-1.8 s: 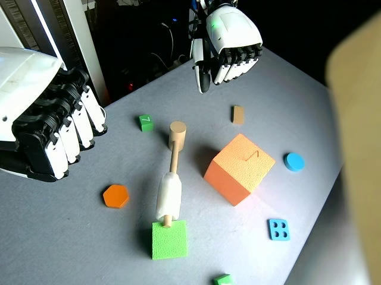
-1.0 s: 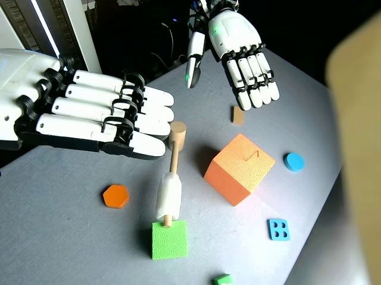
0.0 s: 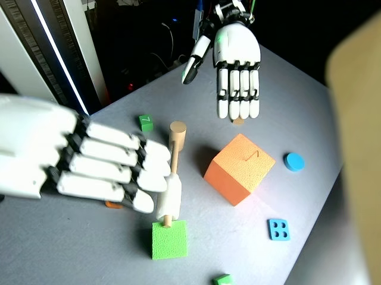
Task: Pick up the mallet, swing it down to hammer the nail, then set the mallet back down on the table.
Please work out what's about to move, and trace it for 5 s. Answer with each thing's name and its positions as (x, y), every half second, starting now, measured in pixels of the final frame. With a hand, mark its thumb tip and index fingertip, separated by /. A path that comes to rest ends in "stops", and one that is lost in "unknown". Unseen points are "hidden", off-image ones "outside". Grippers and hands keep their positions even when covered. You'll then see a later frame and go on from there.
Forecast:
wooden mallet with white grip: (172, 176) (172, 176) (172, 176) (172, 176) (172, 176) (172, 176) (172, 176) (171, 175) (171, 176) (167, 179) (163, 177)
left robot hand: (89, 151)/(170, 154) (112, 156)/(180, 160) (134, 161)/(189, 165) (156, 166)/(199, 170) (158, 171)/(200, 176) (159, 173)/(199, 179) (160, 174)/(198, 182) (161, 175)/(195, 182) (163, 174)/(189, 179) (162, 175)/(179, 179) (159, 172)/(174, 177)
right robot hand: (185, 83)/(223, 118) (189, 90)/(225, 125) (192, 98)/(228, 133) (196, 105)/(230, 140) (204, 109)/(240, 142) (202, 109)/(237, 143) (200, 109)/(234, 144) (199, 110)/(232, 146) stops

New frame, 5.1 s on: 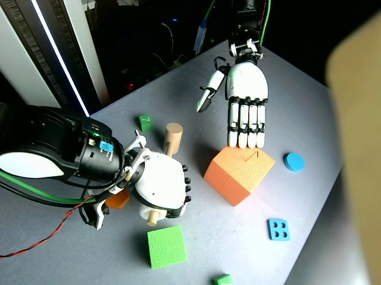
wooden mallet with white grip: (162, 176) (153, 174) (136, 177) (118, 193) (148, 184) (176, 187) (219, 176) (237, 169) (249, 165) (220, 187) (239, 178)
left robot hand: (158, 171)/(173, 176) (152, 166)/(165, 171) (135, 166)/(148, 172) (117, 175)/(134, 185) (149, 163)/(167, 172) (178, 170)/(193, 180) (218, 158)/(233, 168) (236, 152)/(252, 161) (248, 149)/(264, 157) (218, 173)/(232, 181) (238, 161)/(254, 170)

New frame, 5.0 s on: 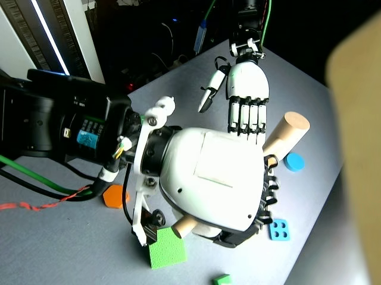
wooden mallet with white grip: (239, 178) (223, 184) (206, 191) (160, 178) (148, 166) (154, 164) (161, 166) (165, 168) (164, 170) (164, 173) (163, 175)
left robot hand: (238, 161)/(254, 170) (222, 168)/(237, 177) (205, 175)/(220, 183) (160, 162)/(175, 172) (148, 153)/(163, 162) (149, 151)/(170, 161) (151, 152)/(179, 162) (148, 151)/(182, 162) (138, 148)/(178, 160) (128, 145)/(173, 158) (122, 144)/(170, 157)
right robot hand: (200, 112)/(232, 147) (200, 112)/(232, 147) (199, 112)/(232, 147) (200, 113)/(232, 148) (199, 113)/(232, 148) (202, 106)/(235, 142) (205, 98)/(238, 135) (207, 94)/(239, 130) (205, 97)/(236, 130) (204, 99)/(233, 130) (204, 101)/(231, 130)

